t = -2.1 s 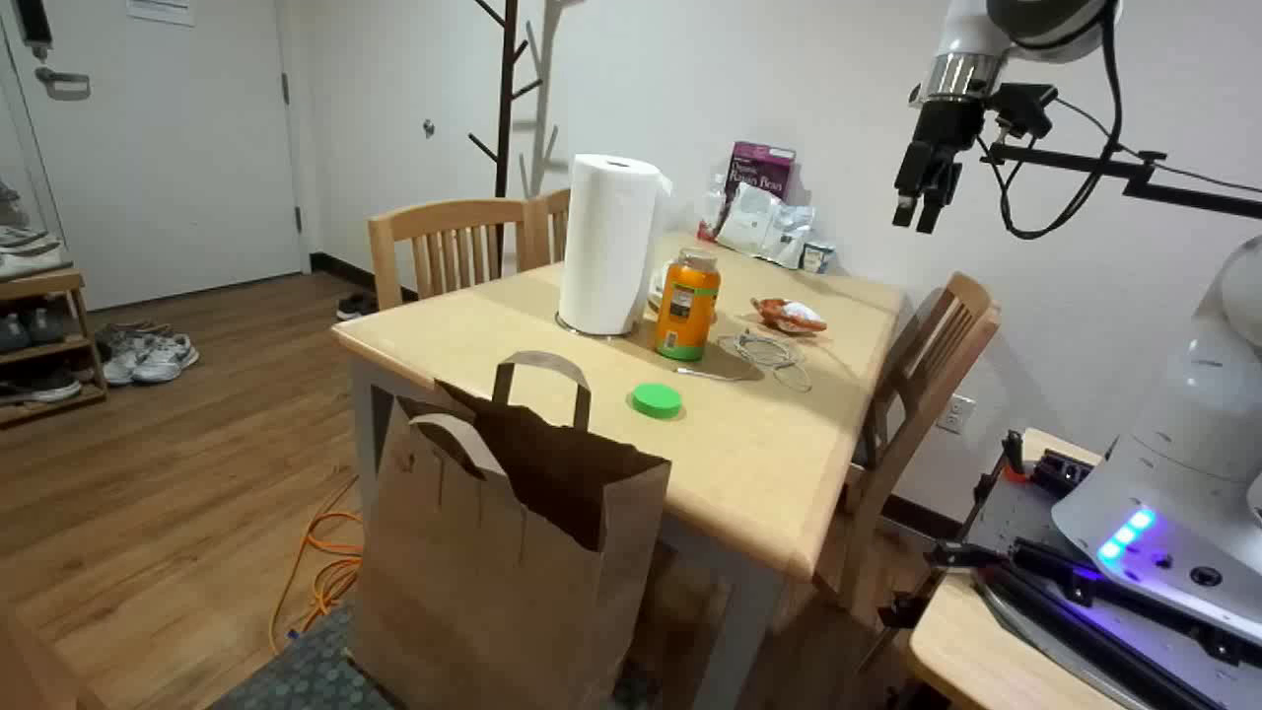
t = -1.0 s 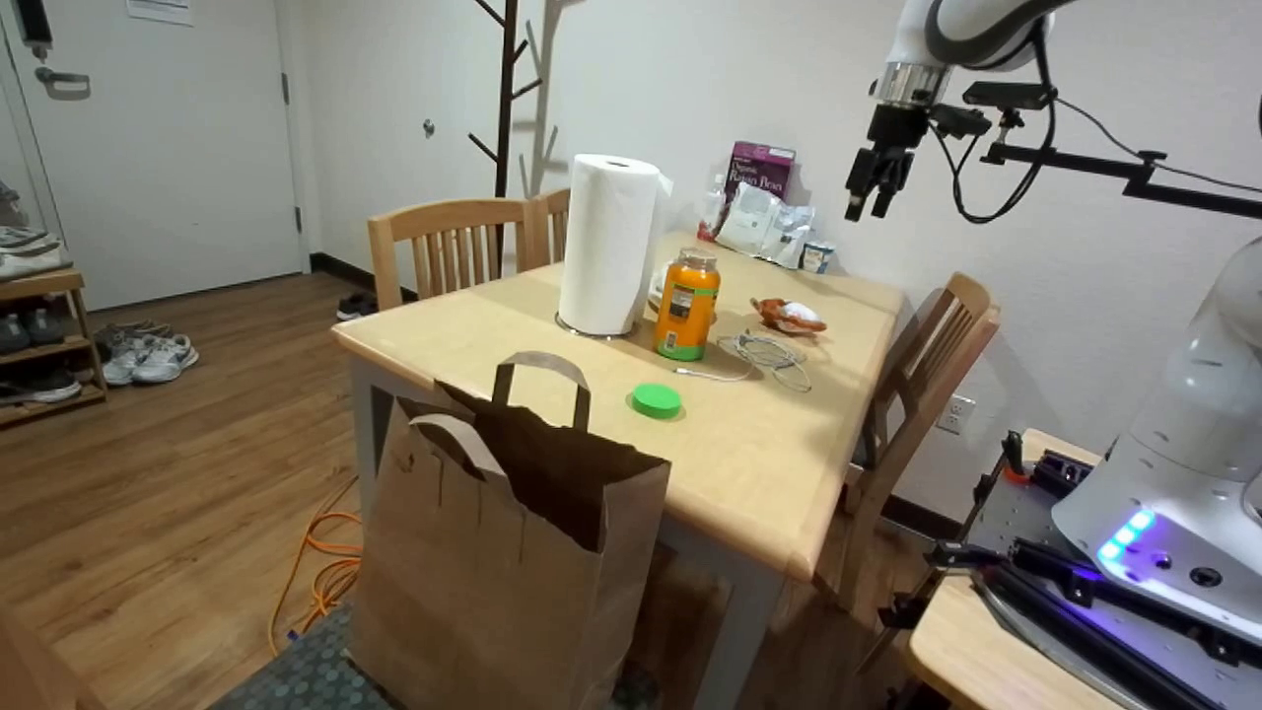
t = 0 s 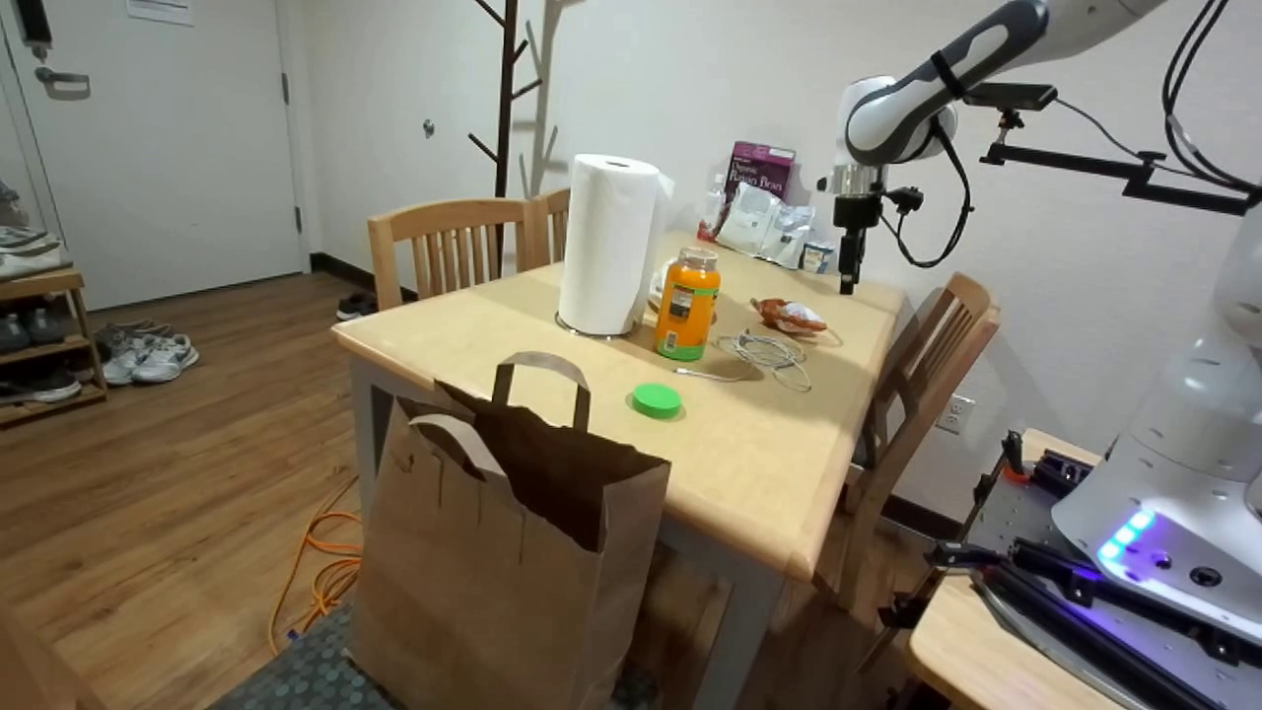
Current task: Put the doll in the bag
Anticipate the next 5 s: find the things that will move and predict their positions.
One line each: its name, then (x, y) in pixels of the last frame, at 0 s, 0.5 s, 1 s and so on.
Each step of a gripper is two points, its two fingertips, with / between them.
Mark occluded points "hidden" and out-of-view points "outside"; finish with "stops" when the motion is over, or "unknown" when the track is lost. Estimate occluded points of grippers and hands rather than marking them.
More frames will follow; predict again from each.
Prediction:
orange and white plush doll: (789, 316) (789, 316) (789, 316) (789, 316) (789, 316) (789, 316) (790, 317) (789, 315) (785, 306) (783, 243) (757, 219)
gripper: (853, 283)/(847, 293) (828, 273)/(829, 288) (808, 275)/(796, 290) (810, 280)/(793, 293) (819, 293)/(797, 300) (814, 303)/(792, 307) (812, 307)/(791, 314) (808, 320)/(796, 326) (801, 307)/(798, 309) (797, 244)/(797, 245) (808, 227)/(808, 228)

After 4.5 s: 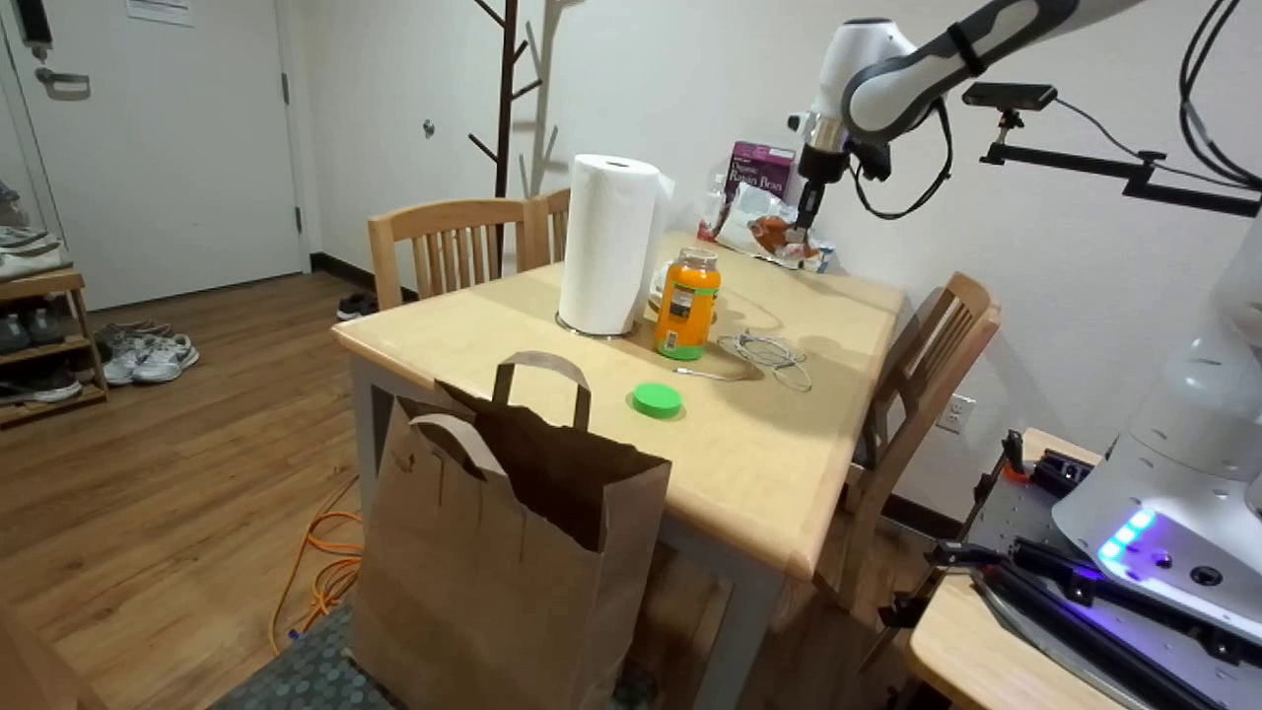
orange and white plush doll: (783, 239) (755, 217) (727, 196) (706, 178) (680, 191) (632, 229) (604, 249) (575, 280) (544, 333) (513, 386) hidden
gripper: (798, 240)/(798, 242) (805, 225)/(805, 227) (753, 189)/(754, 192) (721, 177)/(723, 179) (701, 192)/(704, 195) (646, 247)/(649, 249) (634, 255)/(637, 257) (593, 281)/(598, 283) (577, 358)/(582, 359) (530, 388)/(536, 389) (499, 394)/(506, 395)

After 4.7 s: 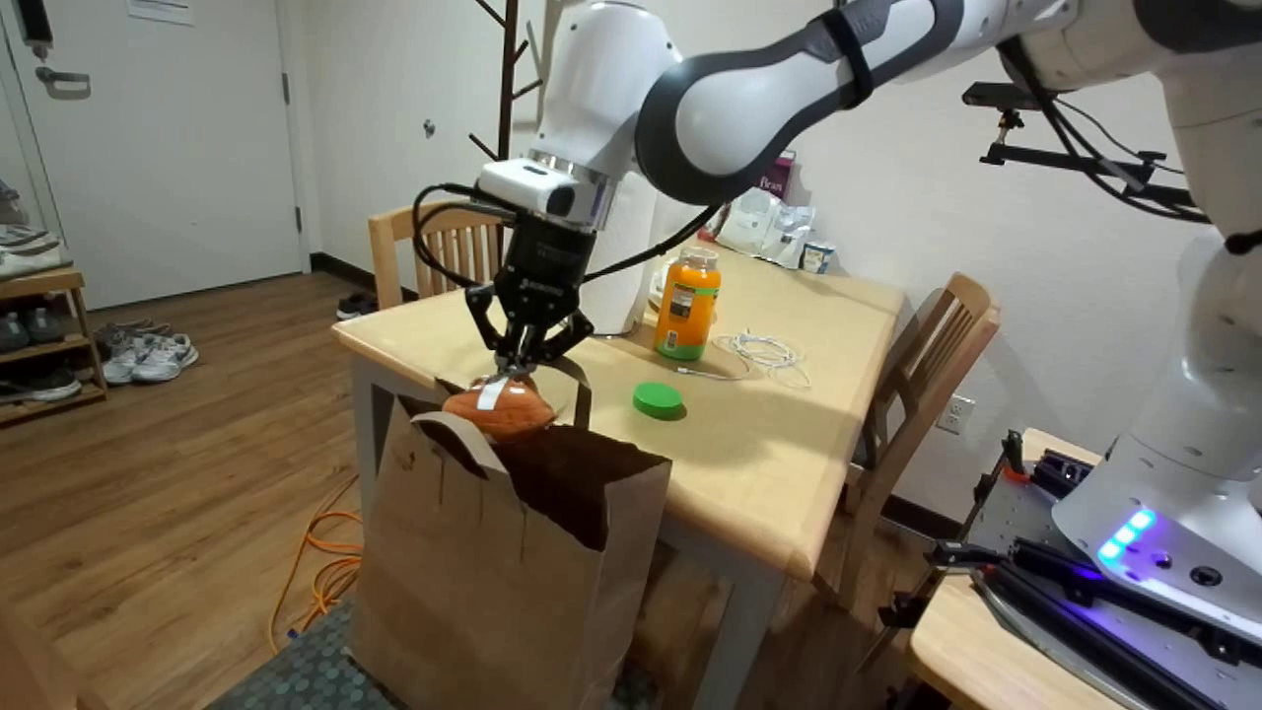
gripper: (505, 390)/(510, 391) (493, 389)/(516, 394) (471, 366)/(532, 383) (448, 275)/(519, 307) (486, 200)/(548, 236) (507, 181)/(563, 218) (538, 160)/(572, 205) (574, 150)/(595, 196) (602, 108)/(604, 153) (697, 84)/(681, 119) (773, 167)/(741, 197)

